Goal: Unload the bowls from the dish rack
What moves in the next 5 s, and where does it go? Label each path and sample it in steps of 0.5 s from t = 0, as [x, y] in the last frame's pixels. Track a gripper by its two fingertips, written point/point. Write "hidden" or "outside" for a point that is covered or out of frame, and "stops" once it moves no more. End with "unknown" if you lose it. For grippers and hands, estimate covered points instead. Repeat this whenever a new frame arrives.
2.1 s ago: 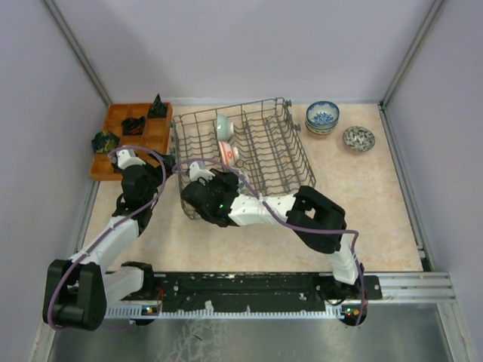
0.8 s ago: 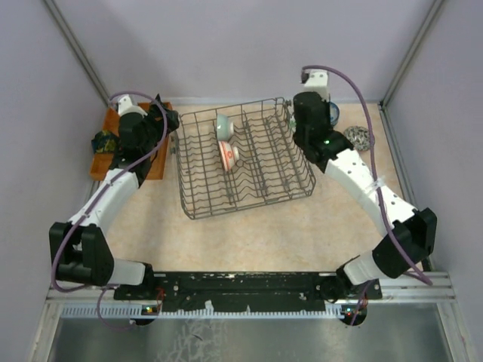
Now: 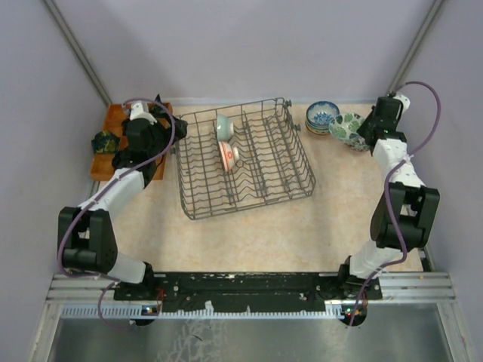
green leaf-patterned bowl: [347, 127] [355, 126] [358, 128] [358, 133] [358, 136] stops
robot's left gripper: [166, 133]/[185, 123] [170, 139]/[188, 129] [170, 139]/[188, 129] [170, 139]/[188, 129] [170, 139]/[188, 129] [170, 139]/[188, 129] [170, 139]/[188, 129] [170, 140]/[188, 130] [170, 141]/[187, 131] [166, 144]/[184, 133] [159, 147]/[177, 134]
robot's right gripper: [365, 129]/[366, 130] [371, 131]/[372, 131] [376, 136]/[376, 137] [374, 140]/[374, 140] [374, 142]/[374, 143] [373, 143]/[374, 145] [371, 141]/[376, 147] [370, 130]/[382, 142] [295, 93]/[315, 95] [233, 130]/[251, 123] [215, 140]/[231, 130]

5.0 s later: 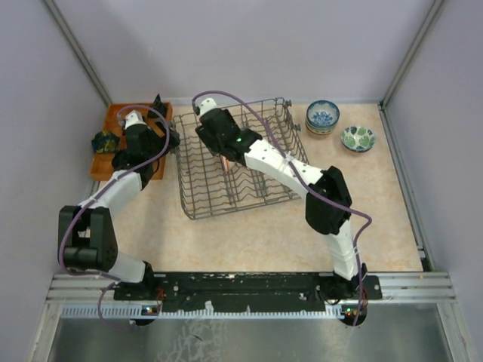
orange and white patterned bowl: [229, 155] hidden hidden [229, 155] [229, 155] [229, 154] [230, 153] [231, 153] [231, 152] [232, 149] [239, 141]
robot's right gripper: [215, 142]/[230, 132] [212, 155]/[223, 144] [219, 153]/[227, 144] [220, 149]/[226, 143] [222, 145]/[224, 143] [223, 144]/[224, 143] [225, 144]/[225, 143] [226, 144]/[227, 143] [228, 143]/[229, 142] [228, 139]/[229, 138] [243, 130]/[243, 129]

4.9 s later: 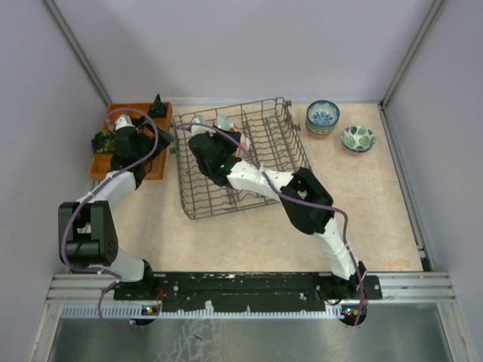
orange and white patterned bowl: [239, 141] hidden [278, 121] [326, 117] [351, 123] [363, 126] [364, 131] [363, 134] [360, 136] stops
robot's left gripper: [154, 149]/[169, 135] [154, 149]/[170, 135] [156, 143]/[171, 129] [157, 141]/[172, 127] [159, 139]/[173, 125] [161, 138]/[175, 125] [161, 136]/[176, 122] stops
robot's right gripper: [239, 132]/[240, 132] [258, 126]/[259, 126] [284, 118]/[285, 118] [344, 116]/[345, 116] [371, 125]/[372, 126] [381, 132]/[382, 132] [383, 135]/[383, 136] [381, 138]/[382, 139] [378, 142]/[379, 142] [374, 141]/[375, 142] [372, 139]/[378, 144]

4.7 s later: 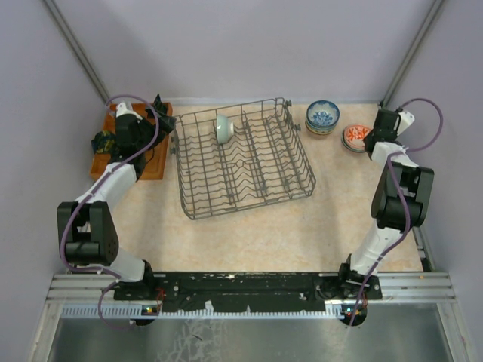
robot's left gripper: [160, 133]/[175, 119] [160, 133]/[175, 119] [160, 135]/[175, 121] [157, 136]/[172, 122] [157, 138]/[173, 124] [159, 143]/[175, 130] [164, 151]/[180, 138] [170, 154]/[185, 142] [176, 157]/[191, 146] stops
robot's right gripper: [373, 140]/[376, 143] [373, 132]/[381, 139] [342, 105]/[362, 113] [255, 100]/[276, 98] [223, 114]/[243, 108] [207, 125]/[226, 117] [210, 128]/[228, 120] [216, 128]/[233, 121] [222, 132]/[238, 125] [225, 133]/[237, 127] [227, 130]/[233, 126]

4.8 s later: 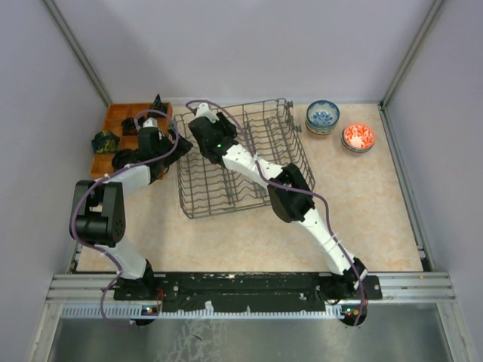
plain pale green bowl: hidden hidden hidden hidden hidden hidden hidden hidden [329, 102] [355, 110] [361, 124]
robot's left gripper: [177, 156]/[192, 145] [179, 155]/[193, 144] [180, 157]/[194, 148] [180, 159]/[194, 149] [180, 161]/[194, 151] [180, 161]/[194, 151] [180, 161]/[195, 151] [174, 158]/[192, 147] [164, 155]/[182, 143] [162, 145]/[180, 132] [160, 141]/[178, 128]
robot's right gripper: [226, 130]/[234, 126] [227, 129]/[233, 126] [228, 129]/[233, 126] [229, 132]/[232, 130] [232, 129]/[234, 128] [234, 129]/[235, 129] [235, 124]/[236, 123] [256, 110]/[257, 110] [347, 103]/[349, 103] [382, 126]/[383, 126] [375, 134]/[376, 135]

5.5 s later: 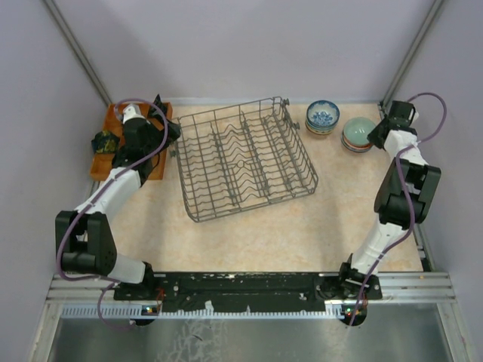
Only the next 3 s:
robot's left gripper: [160, 140]/[178, 126] [160, 139]/[178, 125] [160, 139]/[178, 125] [161, 137]/[178, 124] [161, 138]/[179, 124] [160, 161]/[176, 148] [157, 168]/[174, 157]
robot's right gripper: [372, 141]/[373, 142] [372, 141]/[374, 143] [371, 139]/[376, 143] [369, 140]/[381, 150] [352, 135]/[374, 151] [331, 160]/[355, 173] [324, 168]/[349, 179]

